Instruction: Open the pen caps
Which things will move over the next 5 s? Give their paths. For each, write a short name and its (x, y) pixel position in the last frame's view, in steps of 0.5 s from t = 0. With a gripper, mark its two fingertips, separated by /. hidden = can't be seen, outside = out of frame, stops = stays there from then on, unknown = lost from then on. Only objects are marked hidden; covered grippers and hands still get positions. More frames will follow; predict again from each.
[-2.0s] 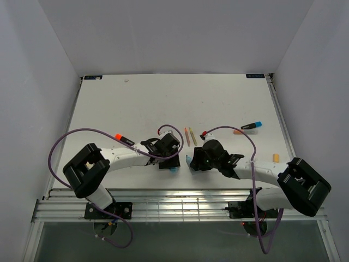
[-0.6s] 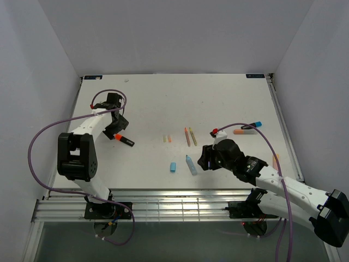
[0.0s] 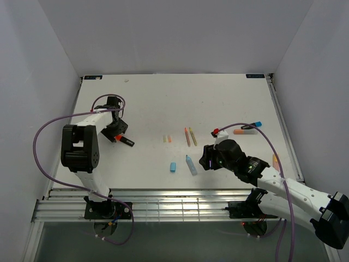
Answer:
black highlighter with orange tip: (125, 141) (137, 136) (148, 132) (172, 154) (177, 153) (179, 154) (189, 177) (202, 163) (201, 163) stops
bright orange cap: (118, 137) hidden hidden (170, 147) hidden (176, 146) hidden (163, 154) (166, 164) (165, 166) (165, 168)
robot's left gripper: (114, 141)/(122, 133) (118, 139)/(121, 136) (138, 125)/(141, 122) (168, 146)/(172, 144) (173, 146)/(177, 144) (174, 144)/(178, 142) (165, 119)/(169, 117) (161, 152)/(165, 151) (164, 164)/(169, 164) (164, 167)/(168, 166) (163, 168)/(167, 168)
robot's right gripper: (200, 161)/(209, 158) (200, 160)/(209, 157) (186, 163)/(196, 159) (174, 159)/(181, 154) (173, 156)/(178, 154) (177, 155)/(177, 155) (187, 178)/(188, 177) (201, 163)/(202, 163) (200, 164)/(201, 164) (198, 166)/(200, 166) (196, 164)/(200, 164)

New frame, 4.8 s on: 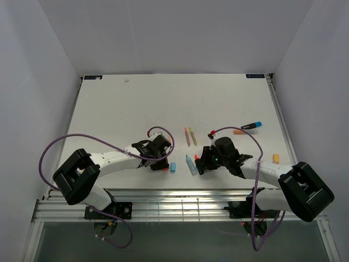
robot's left gripper: (163, 168)/(168, 167) (160, 169)/(169, 167) (148, 159)/(165, 155) (103, 141)/(119, 134) (88, 135)/(105, 131) (79, 153)/(93, 150) (70, 129)/(88, 122) (90, 151)/(97, 135) (83, 152)/(83, 134) (84, 157)/(79, 140) (86, 171)/(77, 157)
robot's right gripper: (197, 164)/(200, 164) (195, 163)/(202, 163) (197, 163)/(205, 162) (196, 159)/(204, 157) (193, 160)/(200, 159) (188, 162)/(194, 159) (189, 163)/(196, 160) (191, 159)/(199, 156) (186, 166)/(194, 162) (183, 170)/(192, 166) (180, 164)/(188, 160)

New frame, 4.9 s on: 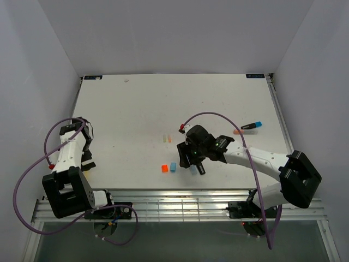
pale yellow highlighter: (87, 174) (87, 174) (87, 174) (87, 174) (87, 174) hidden hidden hidden (89, 165) (105, 146) (132, 135)
yellow cap: (87, 167) hidden hidden hidden hidden hidden hidden hidden (93, 163) (110, 146) (137, 138)
robot's left gripper: (87, 169)/(78, 155) (89, 183)/(81, 169) (90, 182)/(82, 169) (91, 180)/(82, 167) (90, 180)/(80, 167) (89, 179)/(80, 169) (88, 179)/(80, 169) (85, 177)/(83, 173) (84, 173)/(82, 169) (107, 144)/(107, 140) (130, 135)/(133, 131)
robot's right gripper: (180, 165)/(189, 161) (178, 166)/(186, 162) (178, 167)/(186, 163) (178, 169)/(186, 165) (177, 170)/(185, 166) (177, 171)/(185, 167) (176, 171)/(184, 168) (176, 169)/(183, 165) (176, 167)/(183, 163) (177, 161)/(184, 158) (181, 160)/(188, 158)

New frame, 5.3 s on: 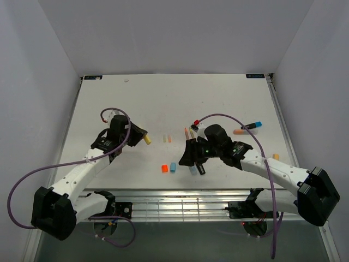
pale yellow highlighter: (143, 135) (166, 141) (174, 150) (177, 151) (179, 152) (180, 151) stops
yellow cap: (147, 140) (165, 149) (173, 158) (175, 158) (178, 159) (179, 159) (183, 159) stops
robot's left gripper: (143, 135)/(146, 132) (166, 142)/(169, 141) (175, 150)/(178, 150) (177, 150)/(181, 150) (178, 151)/(182, 151) (169, 147)/(177, 147) (169, 147)/(183, 151) (178, 155)/(186, 160) (184, 158)/(187, 160) (185, 162)/(186, 163) (185, 162)/(187, 163)
robot's right gripper: (179, 162)/(186, 160) (182, 150)/(189, 150) (178, 143)/(183, 144) (176, 142)/(181, 144) (177, 143)/(178, 143) (178, 144)/(179, 144) (182, 142)/(183, 143) (181, 140)/(181, 140) stops

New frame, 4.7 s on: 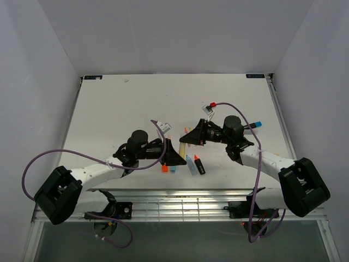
pale yellow highlighter: (182, 150) (182, 151) (183, 151) (187, 126) (198, 135) (208, 151) (212, 167) (210, 169) (206, 168) stops
yellow cap: (182, 160) (182, 160) (182, 161) (181, 165) (169, 158) (158, 162) (154, 171) (157, 172) stops
robot's left gripper: (185, 162)/(187, 163) (185, 161)/(187, 162) (186, 161)/(187, 162) (184, 162)/(185, 163) (176, 166)/(178, 167) (151, 164)/(154, 163) (154, 171)/(157, 170) (156, 170)/(161, 169) (154, 170)/(162, 167) (148, 170)/(159, 167) (150, 162)/(161, 160)
robot's right gripper: (179, 139)/(180, 139) (180, 142)/(181, 142) (180, 142)/(181, 142) (184, 124)/(184, 125) (193, 107)/(194, 108) (208, 148)/(209, 148) (209, 162)/(211, 162) (207, 163)/(208, 163) (205, 163)/(206, 163) (201, 154)/(209, 155) (231, 116)/(242, 121)

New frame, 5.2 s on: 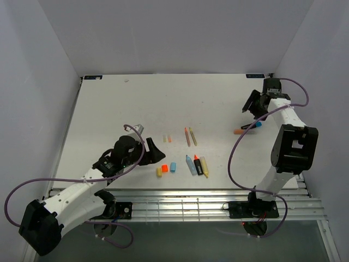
black highlighter with blue cap: (251, 126) (251, 126) (251, 126) (251, 126) (250, 125) (246, 121) (236, 120) (220, 130) (206, 147) (199, 150) (199, 149)
translucent highlighter with orange cap: (245, 132) (245, 132) (245, 132) (245, 132) (250, 141) (255, 153) (260, 161) (262, 164) stops
robot's left gripper: (153, 157)/(165, 155) (156, 155)/(167, 154) (157, 155)/(168, 155) (157, 155)/(168, 155) (157, 155)/(168, 155) (157, 155)/(168, 154) (157, 155)/(168, 154) (165, 149)/(174, 148) (178, 155)/(184, 155) (194, 156)/(202, 156) (196, 157)/(204, 157)
robot's right gripper: (244, 112)/(254, 118) (251, 116)/(260, 122) (253, 120)/(262, 127) (254, 121)/(262, 127) (257, 121)/(259, 124) (251, 117)/(253, 119) (241, 104)/(243, 106) (221, 116)/(224, 118) (204, 135)/(207, 136) (198, 137)/(200, 138) (198, 136)/(201, 137)

